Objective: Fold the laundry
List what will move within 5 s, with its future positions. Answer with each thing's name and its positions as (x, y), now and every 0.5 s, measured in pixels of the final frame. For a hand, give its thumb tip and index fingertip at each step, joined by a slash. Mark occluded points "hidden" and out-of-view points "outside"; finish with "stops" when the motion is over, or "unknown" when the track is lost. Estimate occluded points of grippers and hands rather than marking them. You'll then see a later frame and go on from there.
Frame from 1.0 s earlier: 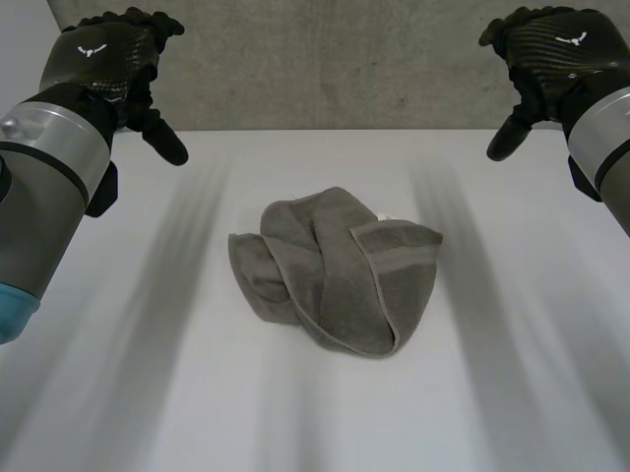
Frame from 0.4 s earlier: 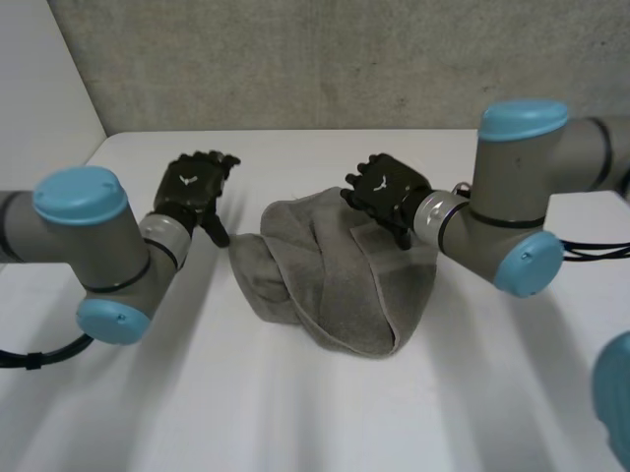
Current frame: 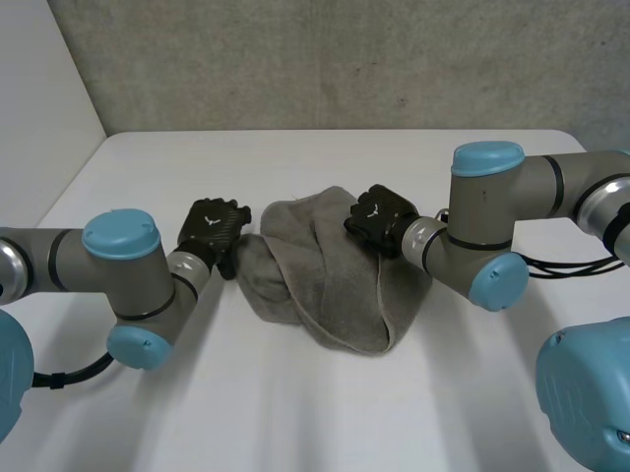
gray towel: (336, 267) (340, 267) (364, 264) (391, 55) (341, 213) (342, 253) (341, 259) (342, 259) (344, 257) (347, 271) (352, 295)
left robot hand: (229, 275)/(247, 220) (246, 269)/(270, 225) (251, 260)/(268, 230) outside (170, 233)/(181, 186) (171, 306)/(192, 239) (180, 340)/(207, 279) (176, 345)/(201, 295) (170, 337)/(195, 298) (145, 339)/(172, 302) (114, 334)/(138, 298)
right robot hand: (384, 256)/(349, 230) (442, 242)/(406, 210) (521, 255)/(489, 225) outside (525, 239)/(502, 214) (552, 289)/(534, 263) (555, 287)/(541, 263) (553, 290)/(539, 266) (550, 293)/(537, 269) (568, 309)/(552, 287) (593, 321)/(572, 302)

